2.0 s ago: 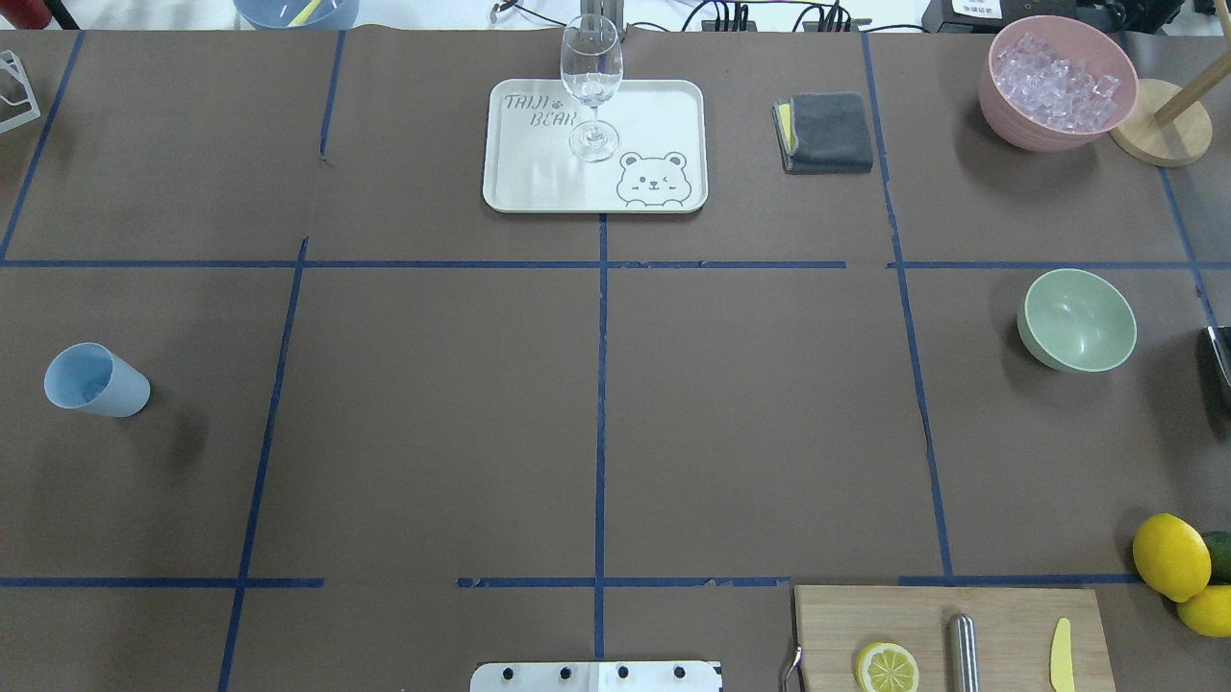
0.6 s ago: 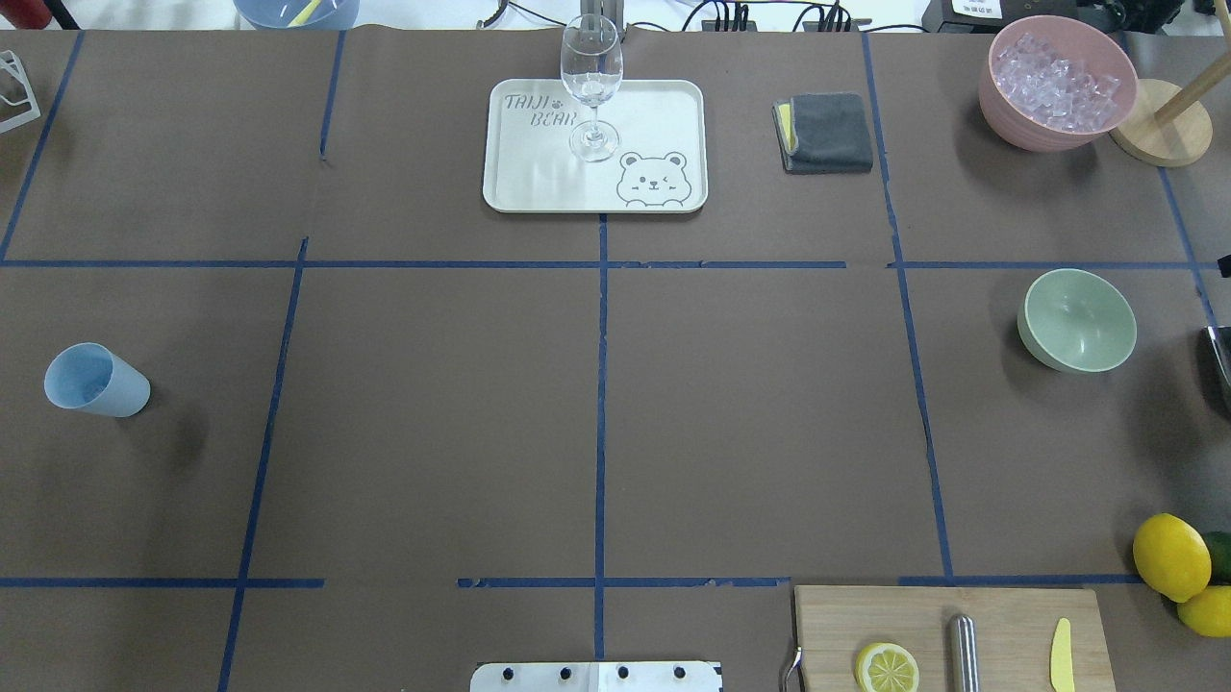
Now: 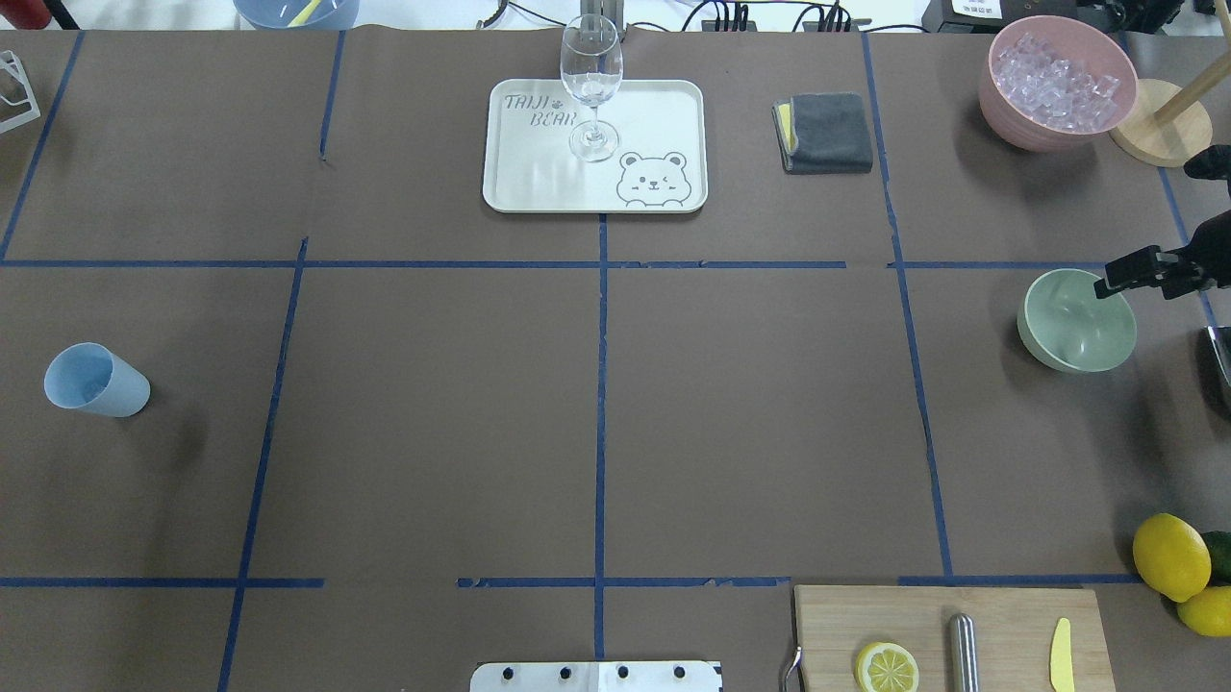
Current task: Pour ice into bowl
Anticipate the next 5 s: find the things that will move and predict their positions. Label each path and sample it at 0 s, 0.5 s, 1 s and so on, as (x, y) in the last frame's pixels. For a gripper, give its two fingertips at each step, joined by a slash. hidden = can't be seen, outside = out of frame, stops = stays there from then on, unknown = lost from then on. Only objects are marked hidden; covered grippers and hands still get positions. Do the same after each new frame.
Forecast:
green bowl: (1077, 321) (1077, 321) (1073, 320) (1068, 320) (1062, 318) (988, 280) (826, 295) (652, 318) (514, 356) (429, 359) (411, 364)
robot's left gripper: outside outside outside outside outside outside outside outside outside/(18, 374) (20, 415)/(91, 414) (29, 423)/(100, 422)
robot's right gripper: (1102, 290)/(1165, 291) (1104, 315)/(1167, 316) (1096, 334)/(1145, 333) (1105, 333)/(1109, 333) (1093, 321)/(1096, 321) (1029, 291)/(1032, 292) (887, 301)/(890, 303) (697, 339)/(700, 340) (560, 386)/(563, 388) (483, 380)/(486, 381) (459, 381)/(469, 384)

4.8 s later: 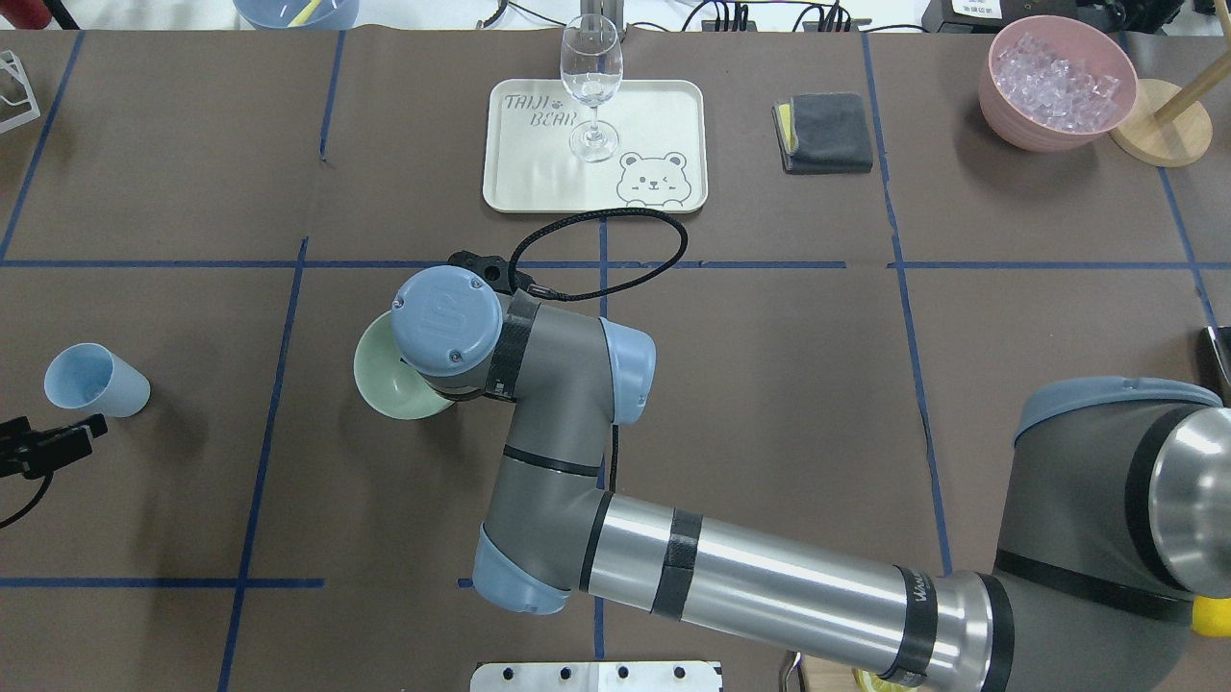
light blue cup: (96, 381) (96, 381) (96, 381) (96, 381) (96, 378) (96, 377) (96, 377) (96, 377) (95, 375) (95, 369) (100, 349)
robot's left gripper: (29, 423)/(100, 422) (28, 416)/(100, 414) (44, 398)/(116, 396) (46, 394)/(120, 393) (51, 384)/(126, 383) (79, 383)/(151, 382) (81, 383)/(153, 382) (78, 382)/(151, 381) (72, 375)/(145, 374) (73, 369)/(142, 368) (86, 349)/(141, 349)
robot's right gripper: (465, 382)/(470, 384) (437, 364)/(473, 378) (430, 320)/(505, 351) (442, 298)/(518, 330) (444, 293)/(521, 326) (447, 291)/(524, 325) (445, 290)/(522, 324) (447, 291)/(525, 325) (460, 294)/(537, 328) (480, 301)/(557, 334) (535, 309)/(612, 339)

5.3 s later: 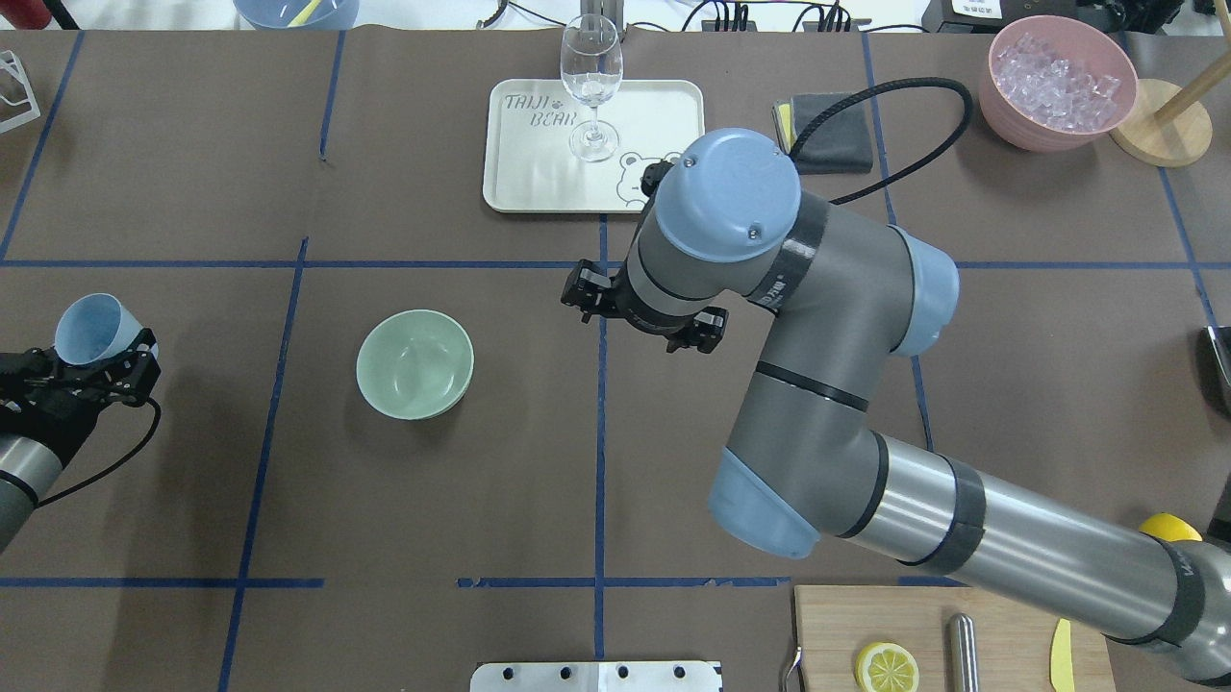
light blue cup: (104, 334) (155, 309) (196, 287) (235, 266) (262, 275) (289, 282) (284, 275) (275, 267) (282, 267) stops
small batch of ice cubes: hidden hidden hidden (240, 281) (258, 284) hidden hidden (421, 371) stops
robot's left gripper: (89, 329)/(146, 333) (133, 299)/(192, 312) (210, 273)/(268, 289) (216, 252)/(278, 270) (229, 254)/(288, 279) (266, 248)/(306, 282) (272, 237)/(288, 270) (270, 234)/(267, 263) (285, 241)/(279, 268) (288, 242)/(283, 269) (276, 244)/(284, 272)
robot's right gripper: (589, 316)/(667, 343) (660, 312)/(737, 334) (719, 302)/(796, 323) (763, 298)/(841, 314) (767, 295)/(844, 311) (770, 291)/(847, 307) (777, 279)/(855, 297) stops

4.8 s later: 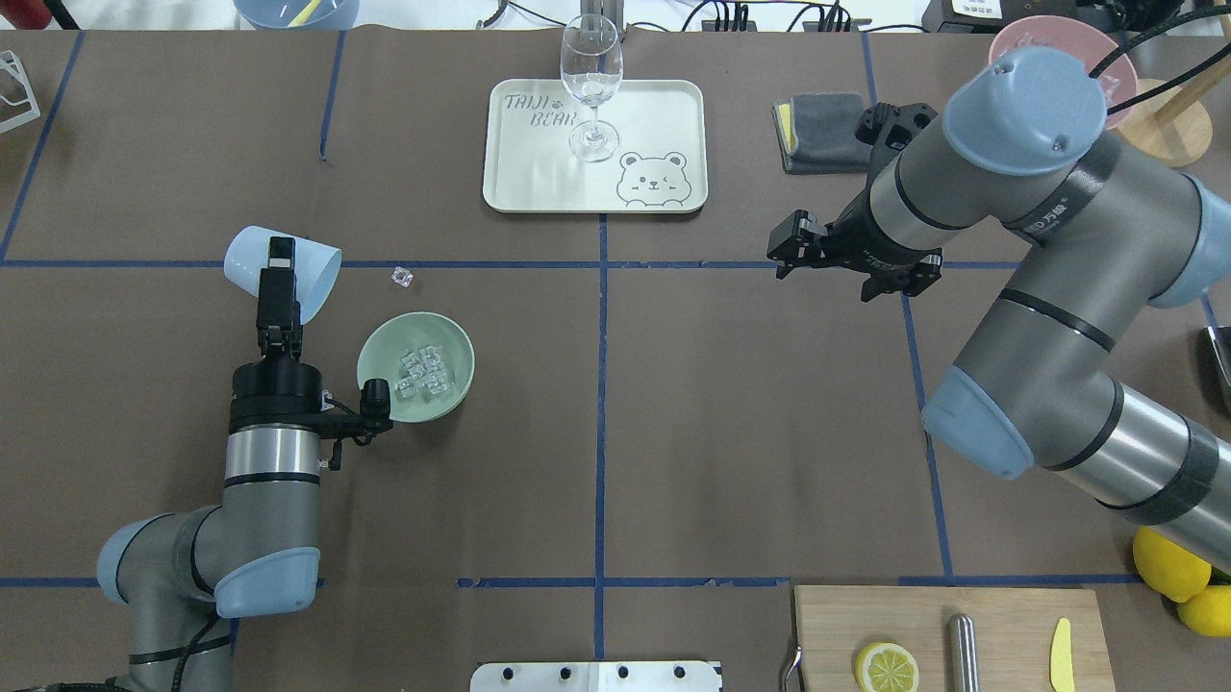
light blue cup: (285, 271) (273, 282) (221, 290) (133, 298) (91, 306) (98, 312) (124, 317) (149, 323) (149, 343) (125, 360) (105, 361)
robot's left gripper: (280, 241)/(284, 269) (269, 251)/(282, 278) (207, 262)/(220, 288) (108, 272)/(120, 296) (80, 278)/(92, 300) (83, 282)/(93, 304) (111, 283)/(120, 306) (140, 288)/(156, 315) (133, 309)/(168, 343) (109, 325)/(157, 361) (95, 334)/(149, 365)

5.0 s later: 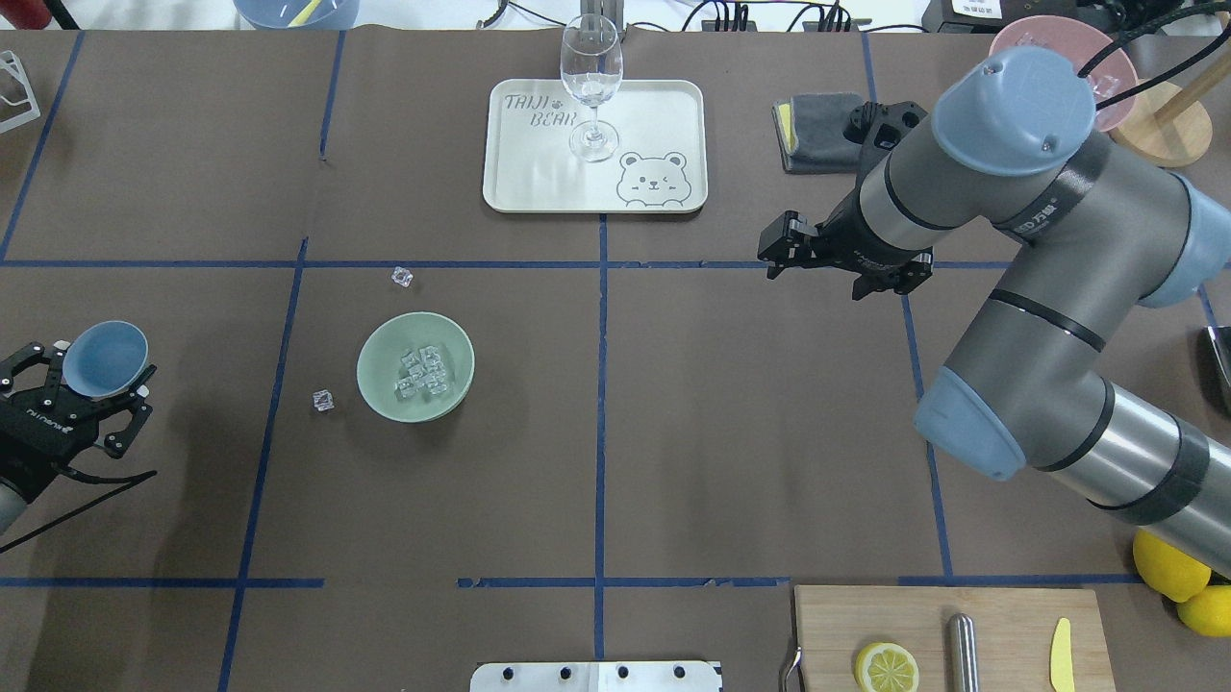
light blue cup: (106, 361) (96, 364) (86, 366) (83, 367) (89, 373) (91, 377) (91, 380) stops
robot's left gripper: (95, 334)/(150, 365) (89, 341)/(143, 361) (73, 353)/(127, 366) (73, 357)/(125, 367) (75, 357)/(127, 367) (67, 362)/(135, 374) (68, 369)/(135, 382) (39, 378)/(107, 392) (35, 386)/(102, 402) (22, 405)/(87, 424) (2, 422)/(66, 444)
robot's right gripper: (773, 272)/(851, 291) (786, 264)/(864, 280) (782, 267)/(861, 282) (704, 293)/(781, 308) (613, 310)/(690, 329) (547, 319)/(622, 340) (501, 330)/(576, 351) (483, 345)/(556, 365) (451, 346)/(524, 366) (439, 354)/(511, 373) (439, 374)/(509, 391)

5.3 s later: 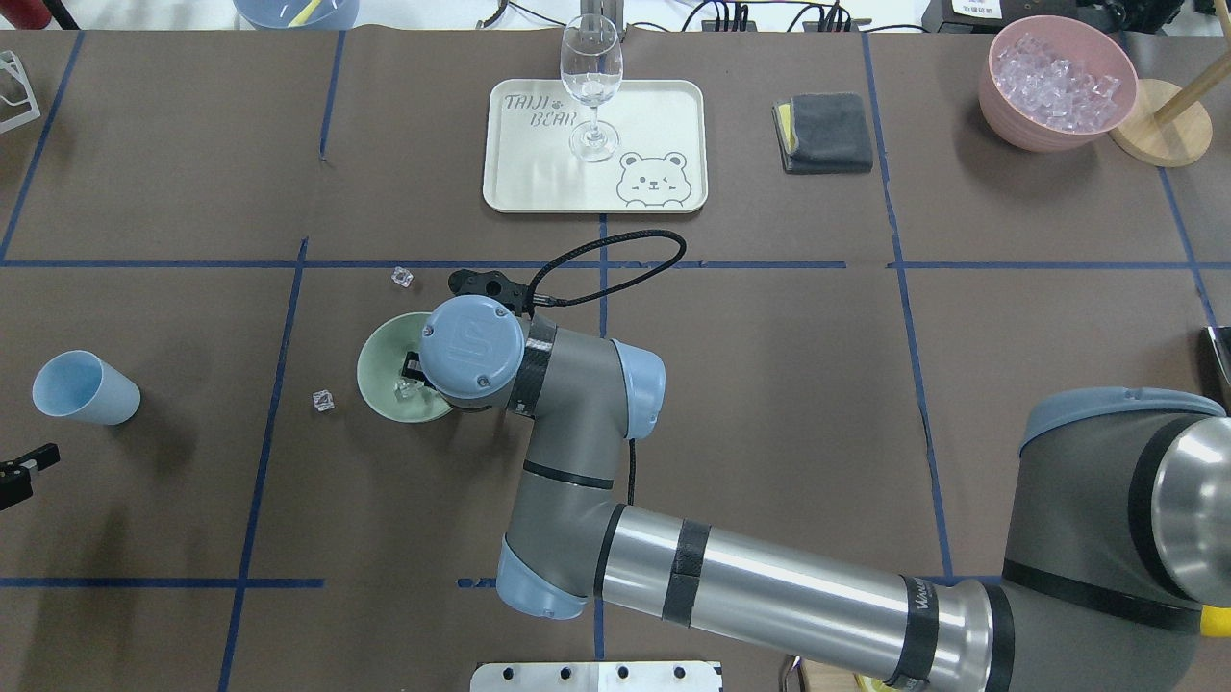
green bowl: (415, 365) (415, 365) (426, 339) (438, 309) (560, 294) (761, 292) (962, 289) (1056, 335) (1074, 353) stops
small batch of ice cubes: (421, 373) (421, 373) (431, 351) (443, 326) (560, 314) (750, 311) (940, 308) (1029, 352) (1047, 367) stops
robot's left gripper: outside/(55, 450) outside/(56, 451) (0, 429)/(62, 452) outside/(50, 397) outside/(60, 312) outside/(34, 252) outside outside outside outside outside
robot's right gripper: (439, 382)/(504, 397) (448, 383)/(481, 391) (456, 374)/(460, 375) (463, 330)/(467, 331) (617, 291)/(621, 292) (860, 232)/(865, 232) (1026, 270)/(1029, 270) (1096, 344)/(1100, 344) (1105, 345)/(1135, 347) (1130, 320)/(1202, 319) outside

